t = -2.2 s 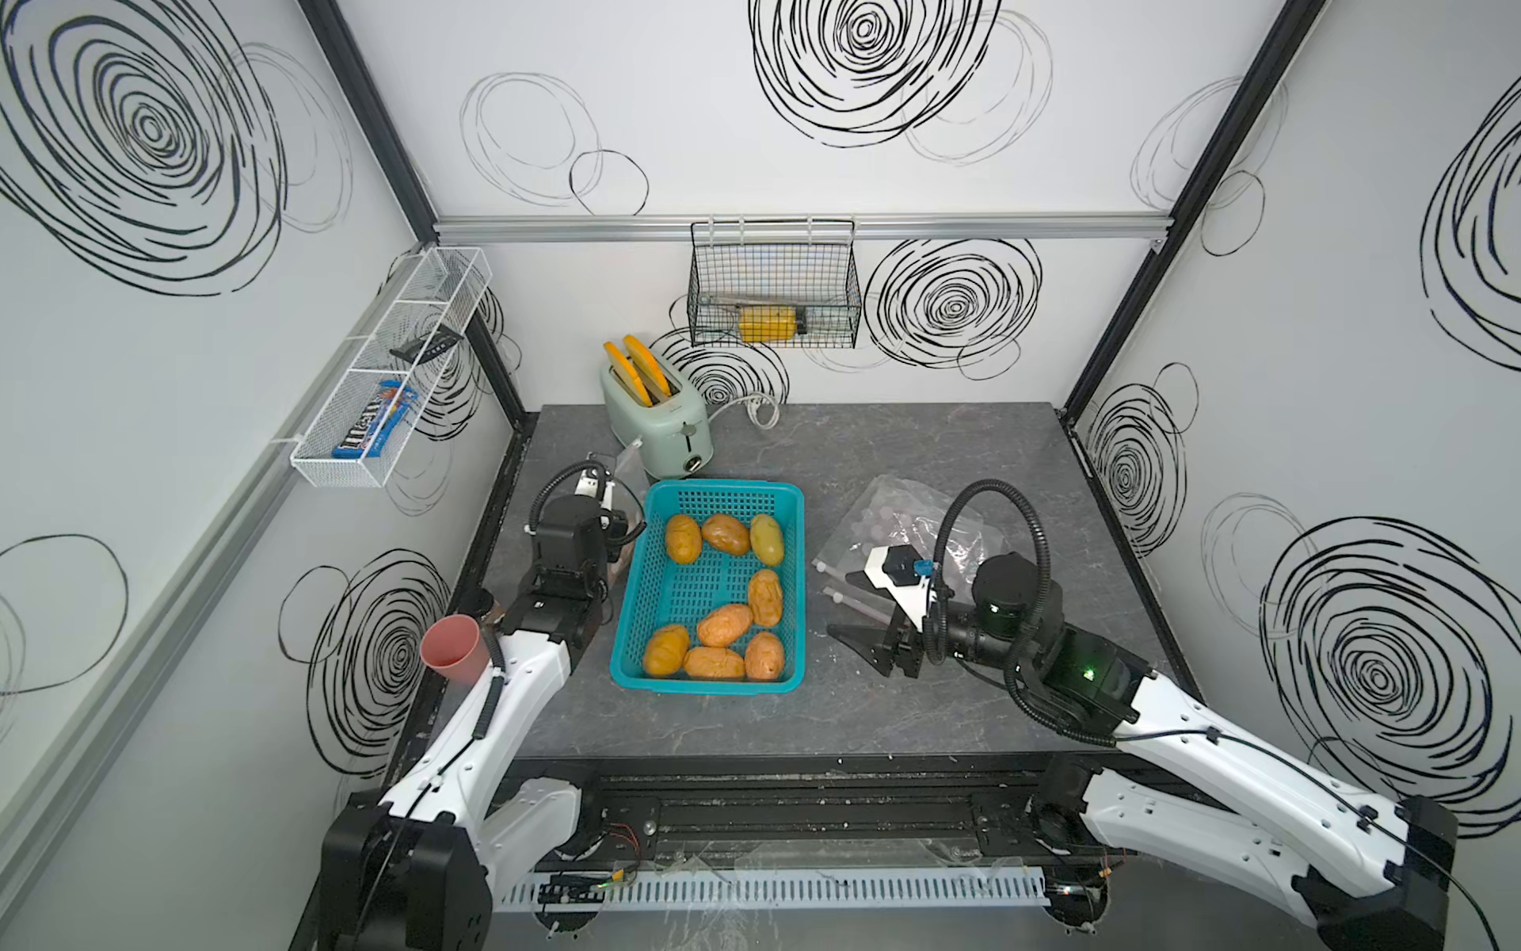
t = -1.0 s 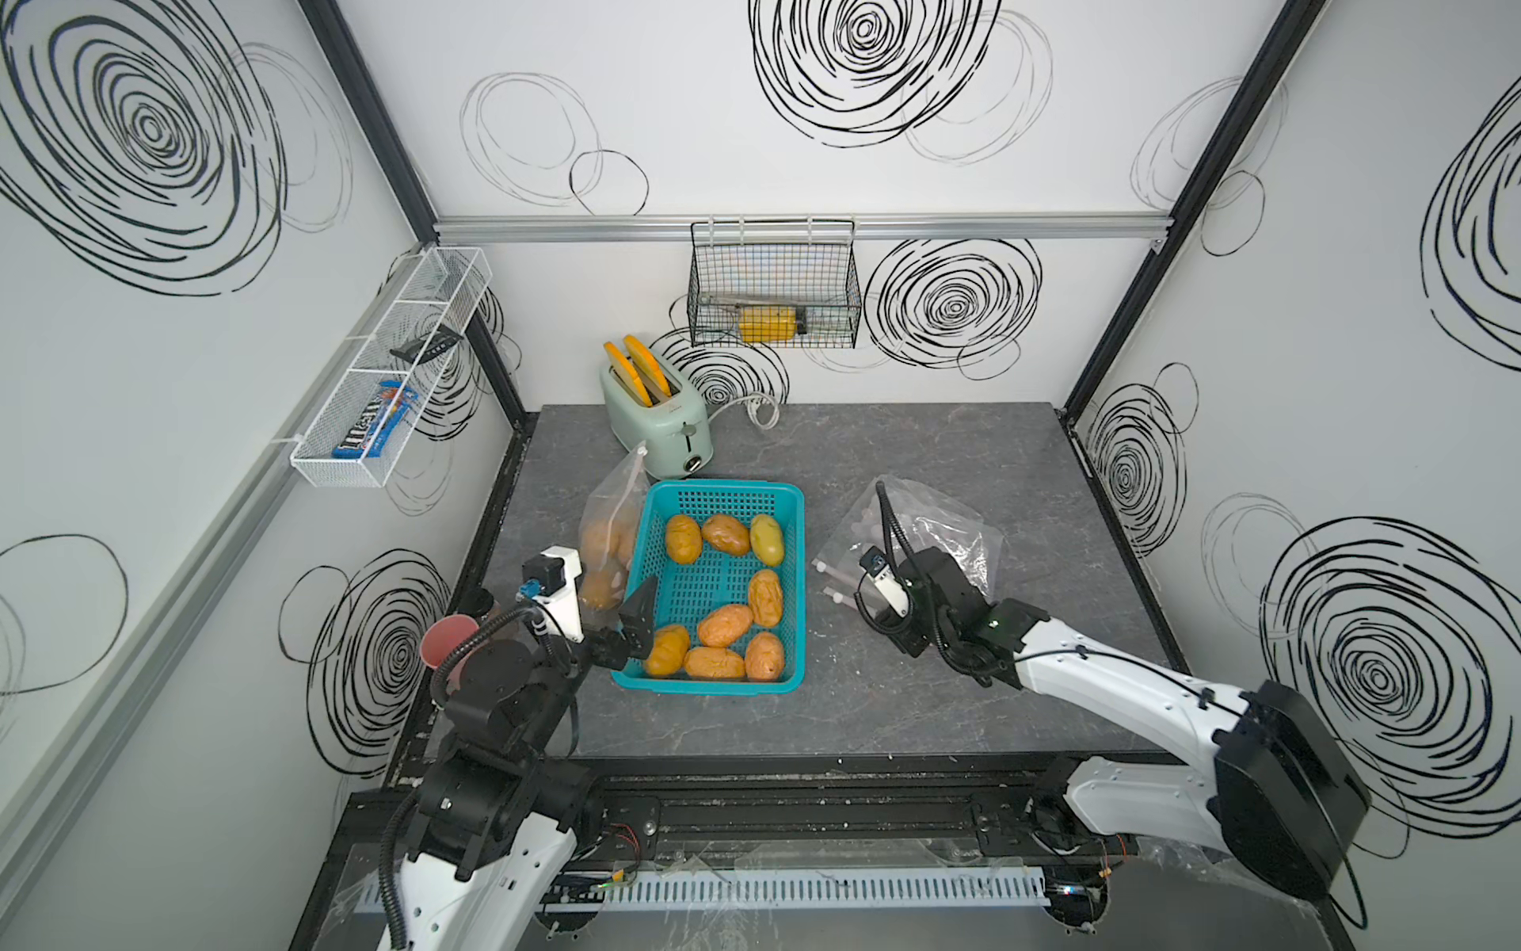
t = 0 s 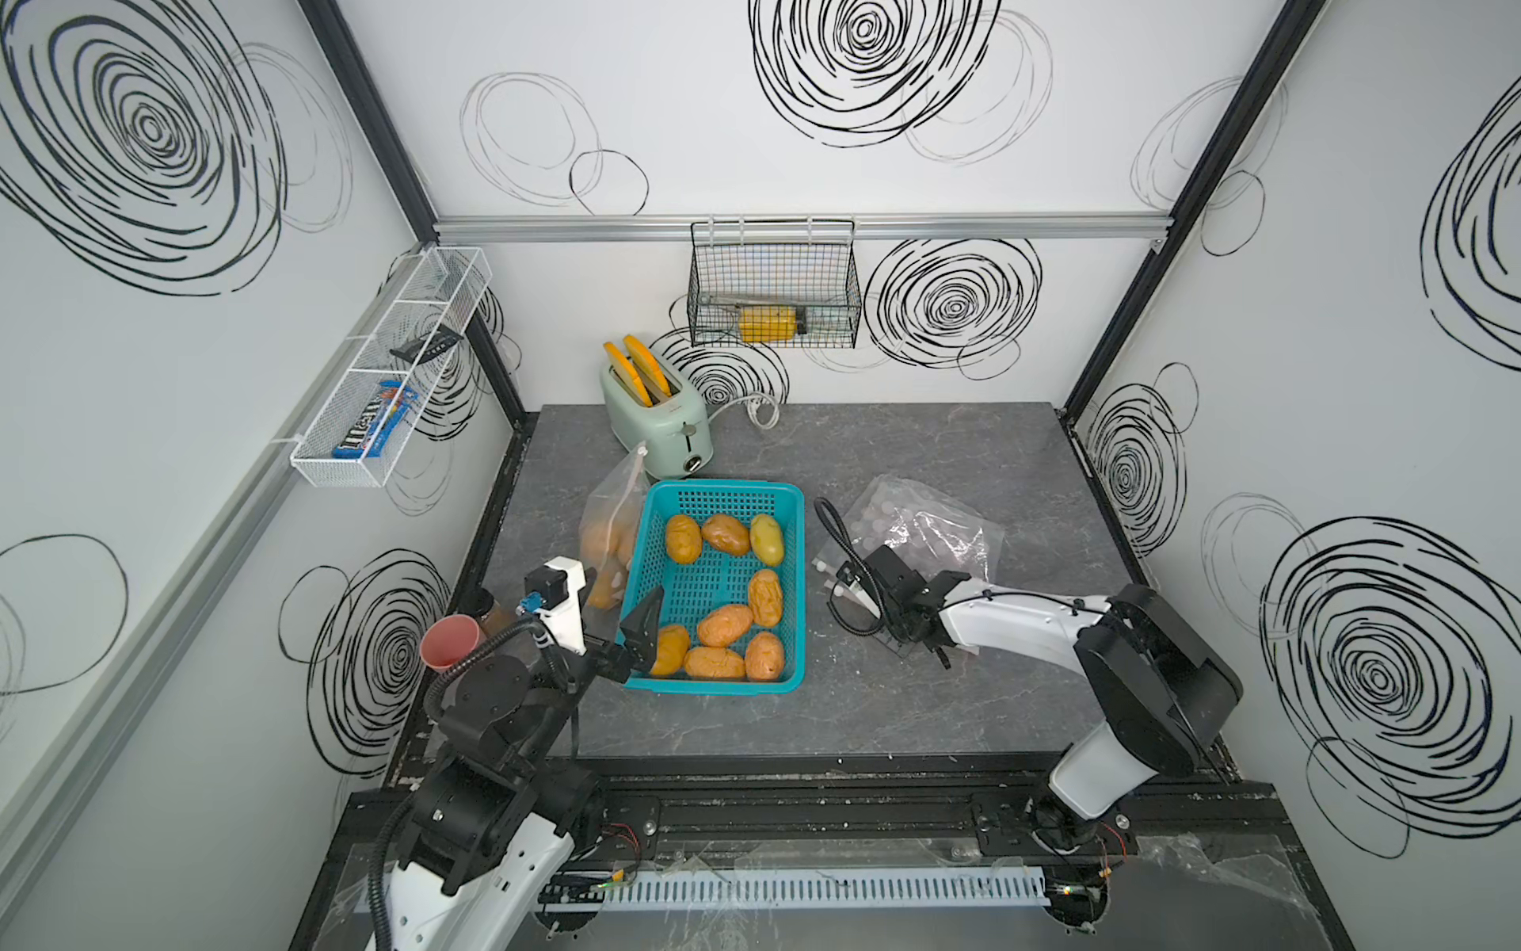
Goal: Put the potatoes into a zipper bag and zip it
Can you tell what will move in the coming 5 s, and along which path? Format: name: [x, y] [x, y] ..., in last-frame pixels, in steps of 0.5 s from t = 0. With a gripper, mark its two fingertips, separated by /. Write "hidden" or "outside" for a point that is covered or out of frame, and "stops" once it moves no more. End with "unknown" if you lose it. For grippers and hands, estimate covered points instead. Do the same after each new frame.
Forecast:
clear zipper bag: [910, 556] [911, 545] [916, 539] [915, 530] [891, 516] [878, 540] [871, 548] stops
robot's left gripper: [597, 571]/[661, 587] [601, 571]/[664, 588] [603, 572]/[666, 589] [604, 572]/[667, 589] [631, 574]/[690, 595] [766, 580]/[816, 623] [746, 550]/[797, 566] [764, 558]/[791, 565] [773, 555]/[775, 556] stops
robot's right gripper: [896, 618]/[901, 612] [887, 589]/[887, 589] [886, 586]/[893, 577] [889, 572]/[889, 572] [842, 518]/[842, 518] [801, 547]/[801, 547] [796, 551]/[797, 551] [795, 553]/[795, 553] [786, 567]/[795, 562] [790, 576]/[791, 576] [822, 559]/[822, 559]

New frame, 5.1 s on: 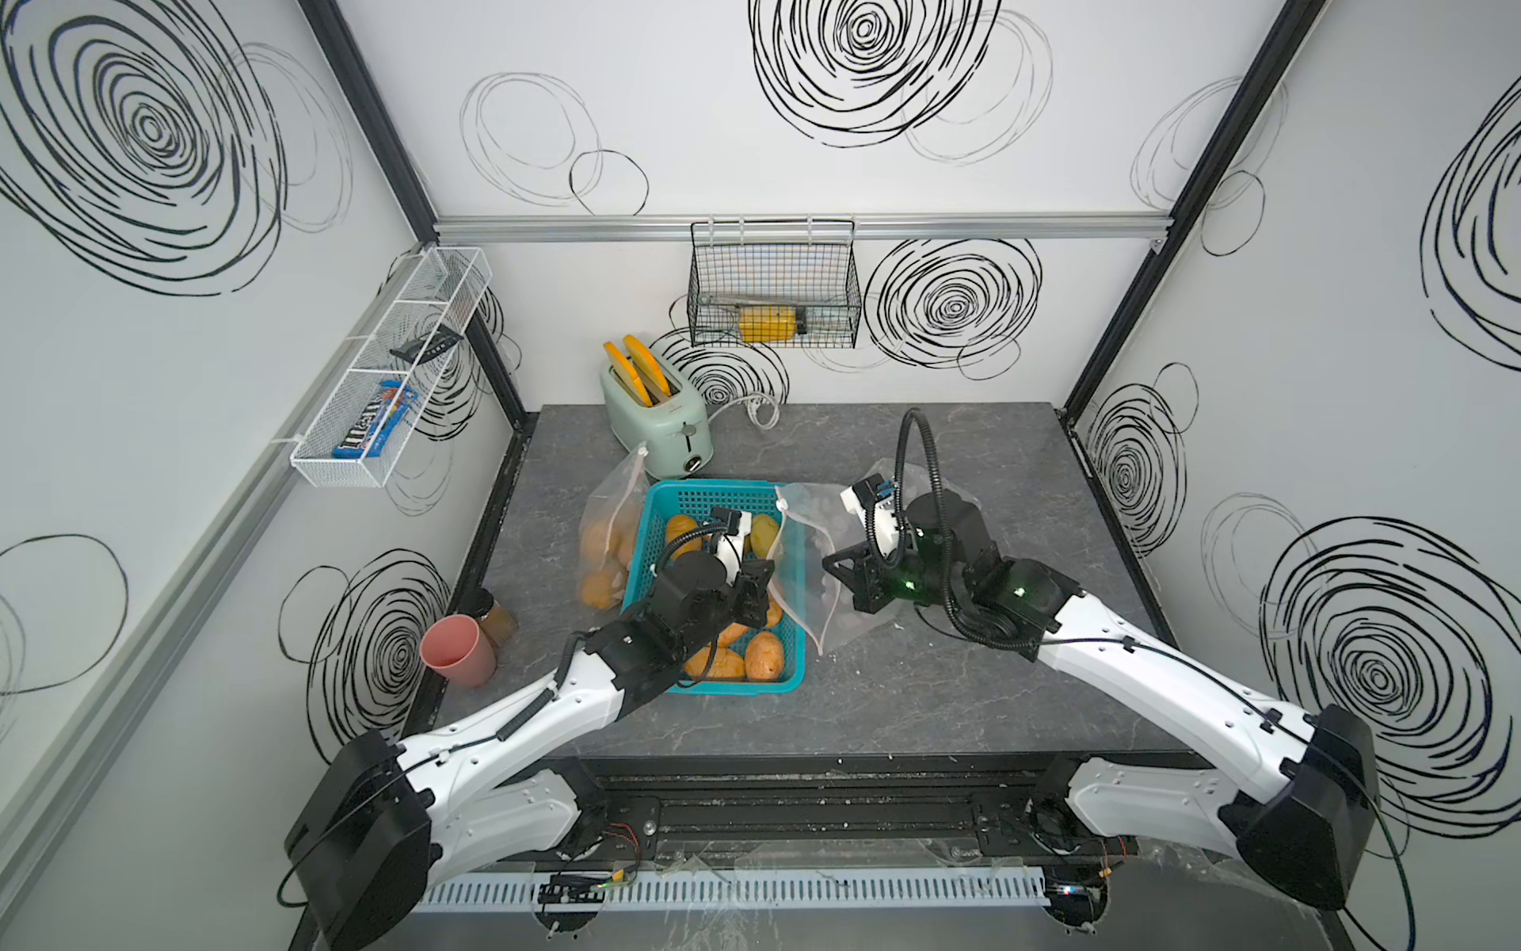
clear zipper bag: [863, 554] [864, 558] [876, 552] [898, 544] [896, 544] [894, 545] [894, 547] stops
golden-orange potato: [682, 540] [682, 540] [682, 540] [682, 540] hidden hidden hidden hidden hidden [853, 606] [837, 599]
robot's left gripper: [768, 564]/[774, 565] [761, 577]/[772, 580] [742, 564]/[784, 576] [703, 544]/[756, 551] [665, 540]/[716, 532] [664, 536]/[706, 528] [667, 546]/[705, 540] [673, 540]/[701, 535] [735, 532]/[761, 533] [839, 605]/[857, 619] [831, 595]/[847, 605]
robot's right gripper: [825, 563]/[826, 563] [848, 564]/[849, 564] [857, 554]/[858, 554] [872, 548]/[872, 547] [871, 549]/[872, 549] [868, 553]/[869, 553] [869, 558]/[870, 558] [869, 559]/[870, 559] [865, 557]/[865, 556] stops

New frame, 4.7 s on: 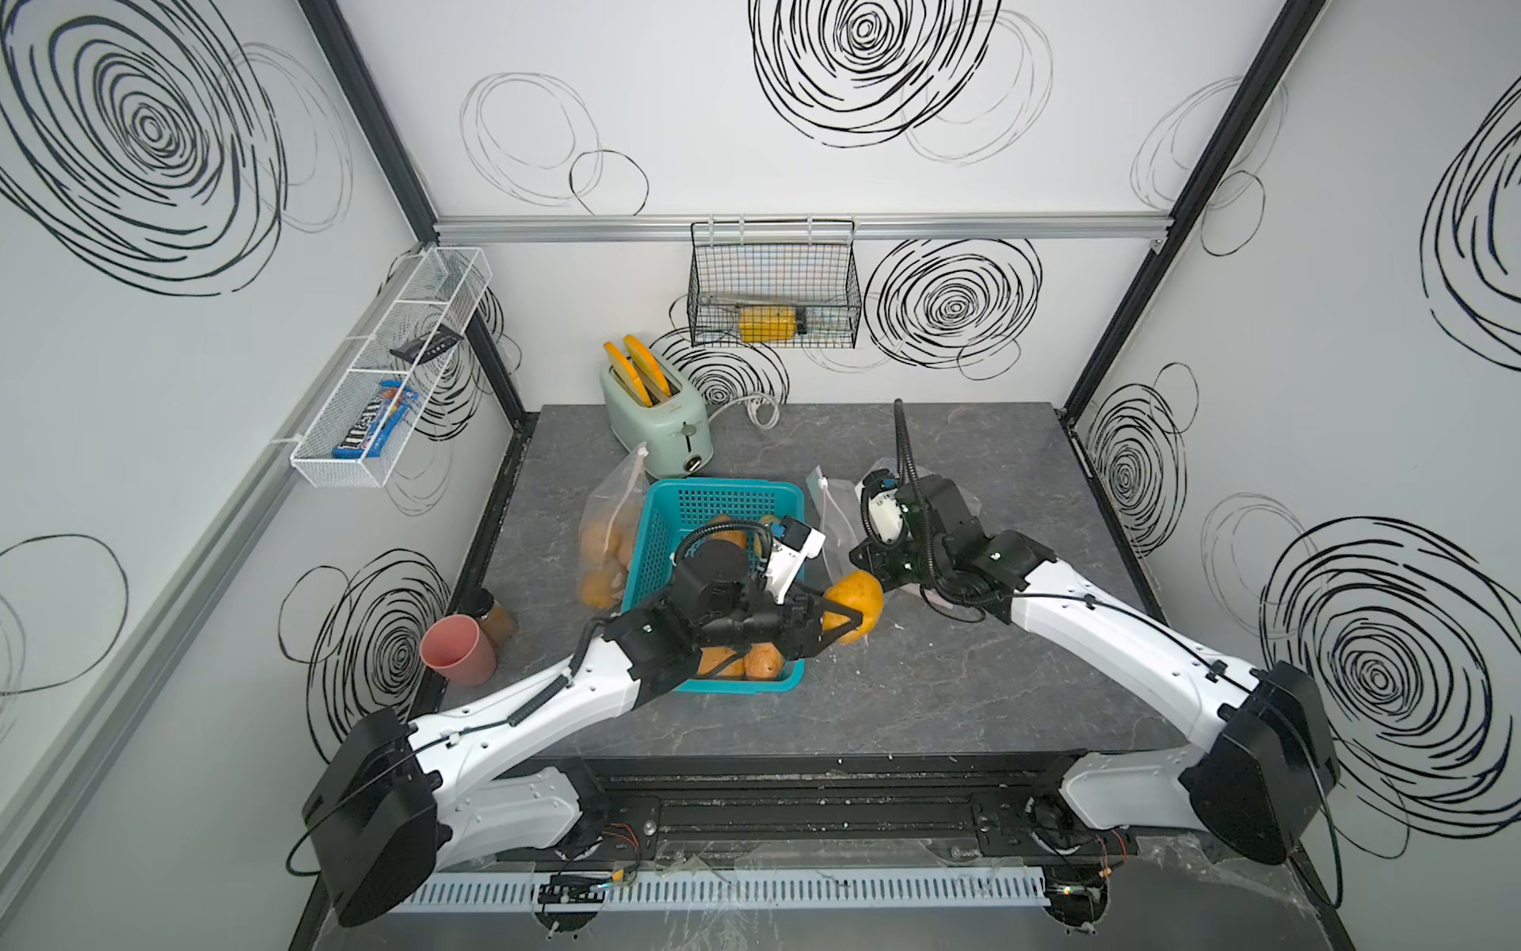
clear zipper bag: [884, 542] [880, 551] [875, 556] [871, 555] [869, 562] [868, 583] [870, 598] stops
golden-orange potato: [853, 606] [826, 594] [818, 597] [823, 602] [812, 583] [809, 573] [812, 583] [818, 605] [844, 625] [889, 649] [887, 649]
robot's left gripper: [841, 602]/[858, 615] [804, 592]/[824, 597] [812, 598]/[830, 603] [821, 608]/[839, 616] [796, 576]/[815, 577] [806, 578]/[825, 579] [810, 589]/[831, 592] [809, 609]/[840, 619] [784, 587]/[822, 600] [735, 564]/[779, 566] [699, 551]/[748, 541]
robot's right gripper: [850, 558]/[851, 558] [844, 563]/[845, 562] [841, 572]/[842, 571] [833, 571]/[834, 571] [825, 604]/[825, 604] [821, 603]/[821, 603] [821, 585]/[822, 585] [821, 579]/[822, 579] [827, 591]/[827, 590] stops

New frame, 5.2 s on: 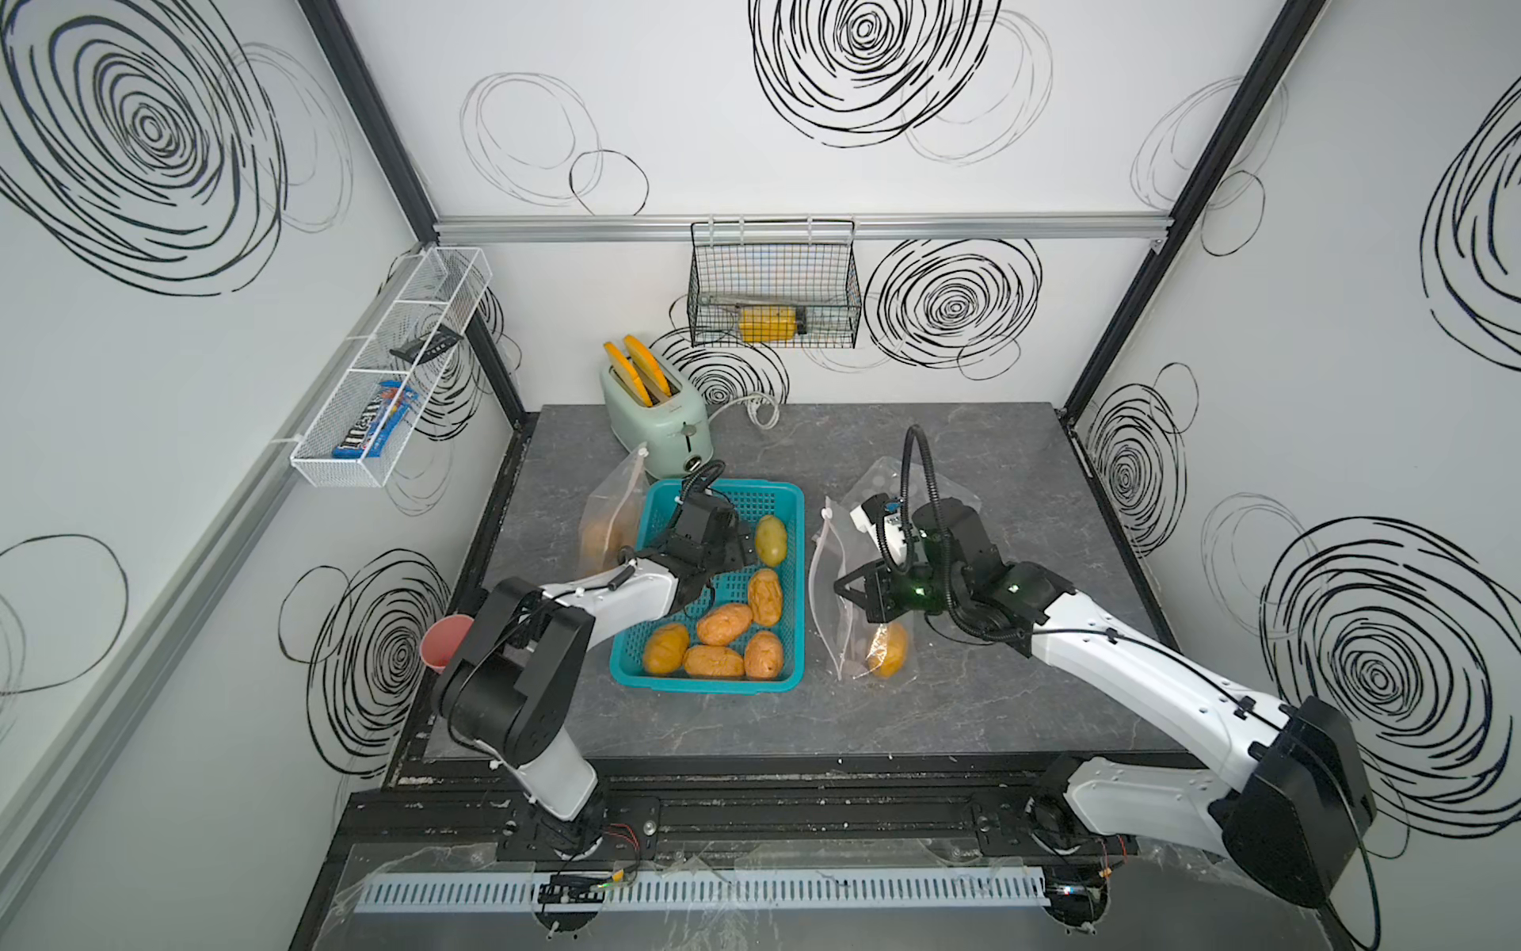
brown potato: hidden hidden hidden [770, 568] [808, 594] [816, 602] [813, 598] [810, 591] [808, 598] [808, 619] [814, 617]
robot's left gripper: [700, 547]/[748, 536] [712, 539]/[752, 529] [713, 537]/[747, 530] [734, 558]/[769, 558] [813, 599]/[839, 611] [804, 600]/[833, 609] [800, 592]/[831, 600] [793, 589]/[825, 597] [789, 586]/[823, 593] [785, 592]/[826, 594] [776, 587]/[814, 591]

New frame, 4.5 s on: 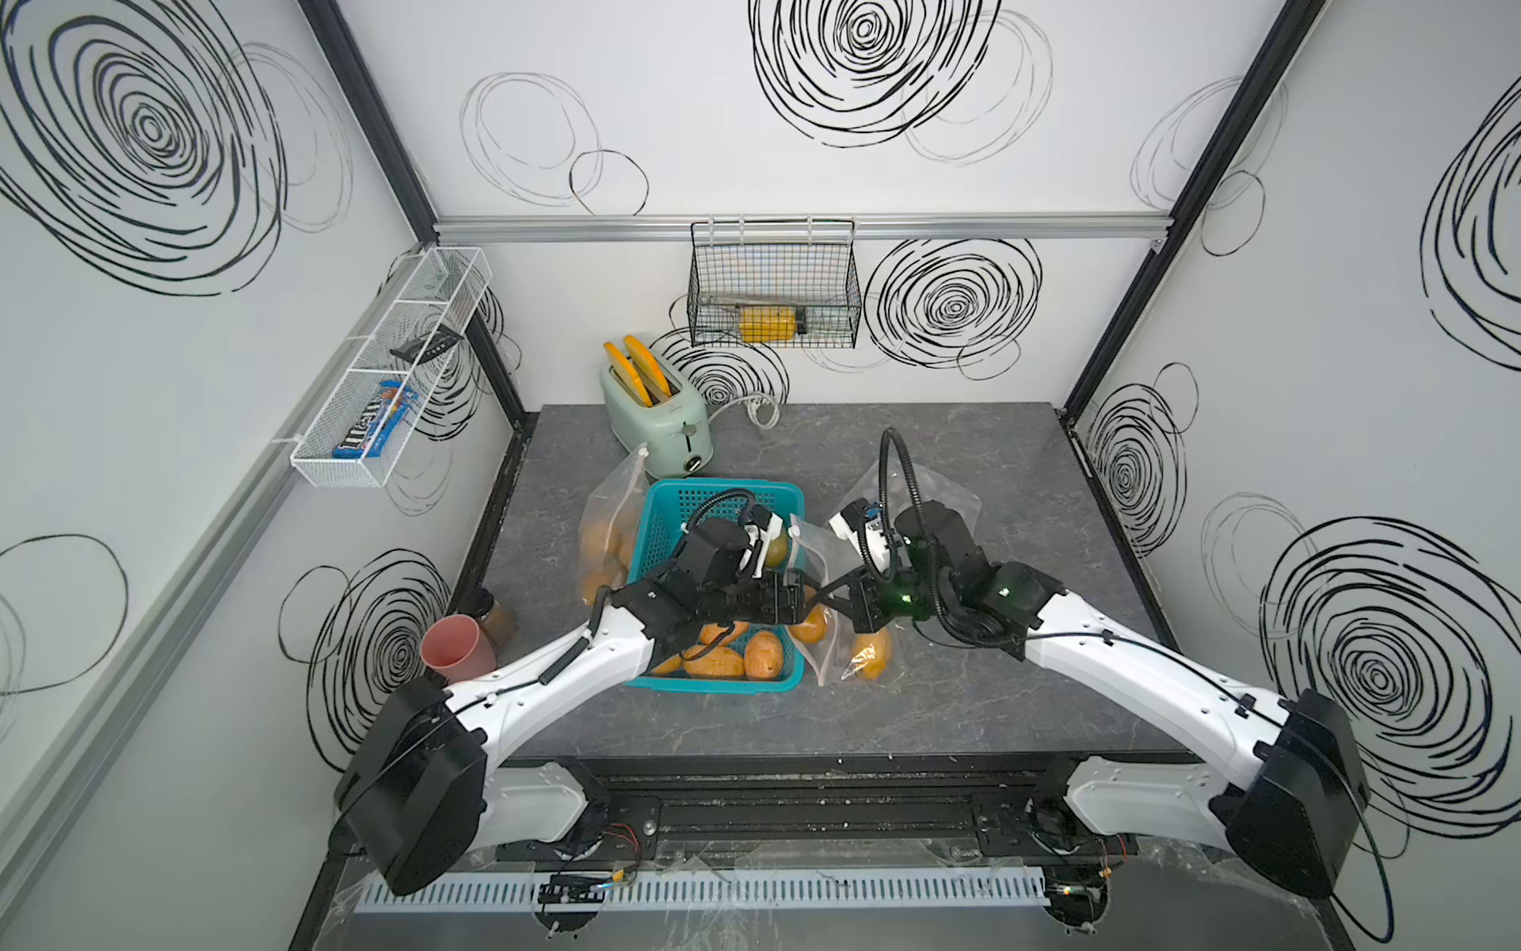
yellow potato: [770, 540] [770, 540] [770, 540] [770, 540] [768, 542] [766, 544] [769, 552] [775, 561] [786, 570] [797, 578] [807, 585]
robot's left gripper: [785, 592]/[826, 594] [776, 584]/[812, 589] [731, 567]/[771, 565] [738, 548]/[780, 542] [739, 538]/[778, 534] [744, 536]/[778, 532] [731, 538]/[766, 533] [758, 556]/[790, 556] [800, 578]/[829, 582] [782, 585]/[814, 586] [783, 578]/[817, 578]

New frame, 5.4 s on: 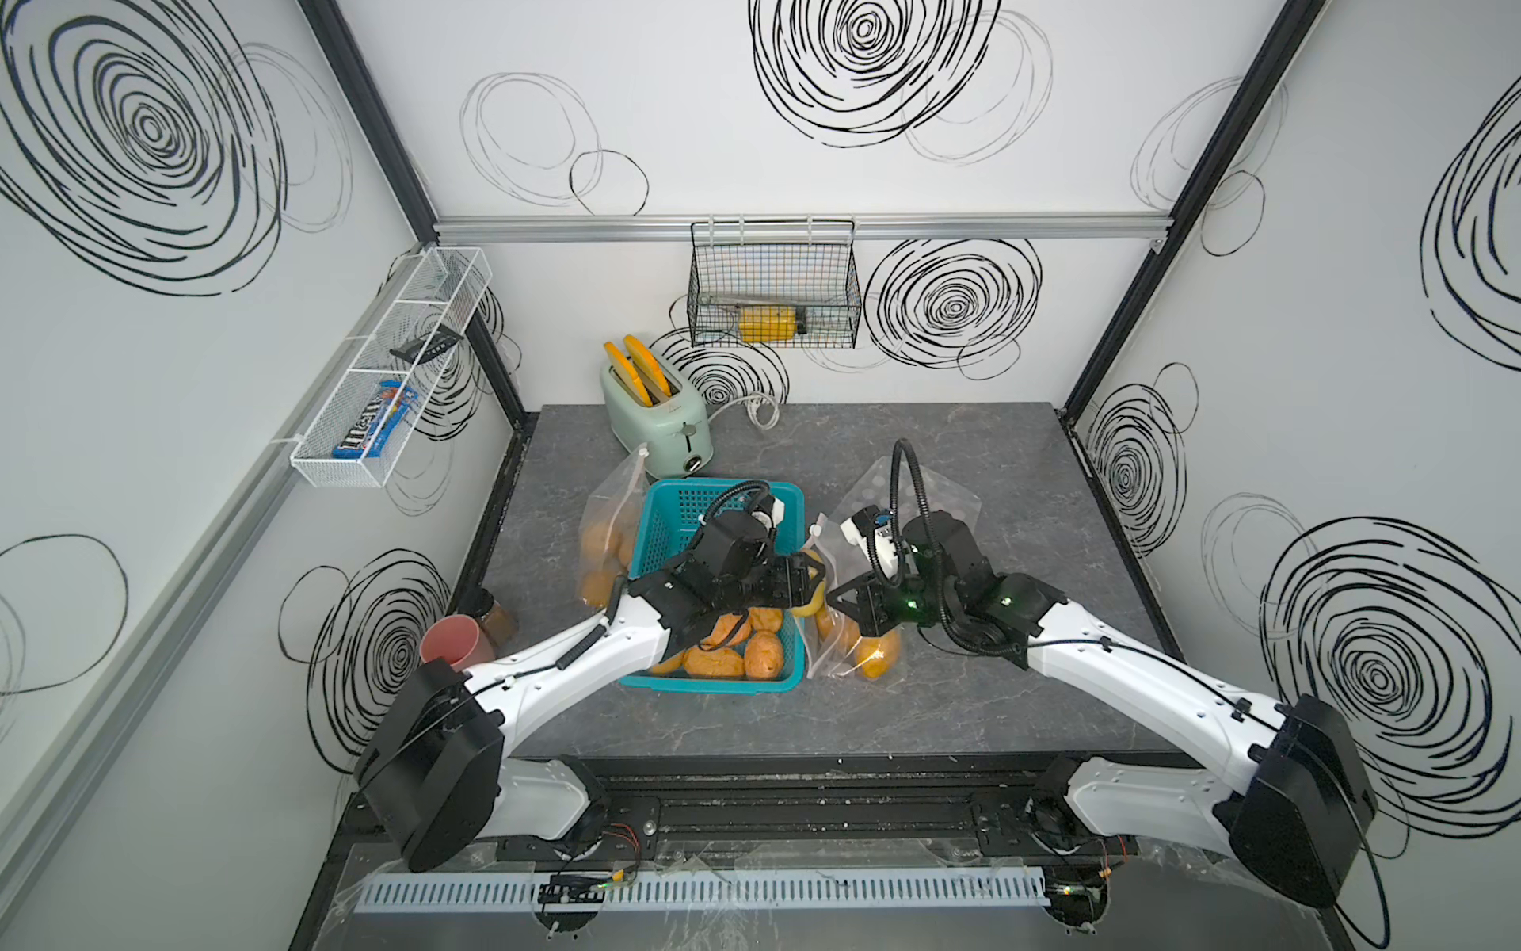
brown potato: [839, 630] [843, 632] [848, 631] [851, 623] [853, 608] [842, 595] stops
yellow potato: [810, 585] [812, 601] [816, 609] [825, 594] [837, 576] [855, 587] [863, 594] stops
robot's left gripper: [787, 571]/[823, 571] [788, 570]/[826, 570] [784, 569]/[829, 571] [765, 570]/[804, 573] [756, 591]/[795, 594] [733, 585]/[772, 585] [723, 592]/[765, 591] [733, 597]/[779, 596] [737, 593]/[783, 593] [743, 593]/[780, 595] [739, 569]/[774, 568]
robot's right gripper: [828, 600]/[828, 600] [826, 598]/[826, 598] [826, 596]/[826, 596] [831, 580]/[832, 580] [844, 545]/[844, 545] [842, 541]/[842, 541] [844, 572]/[844, 572] stops

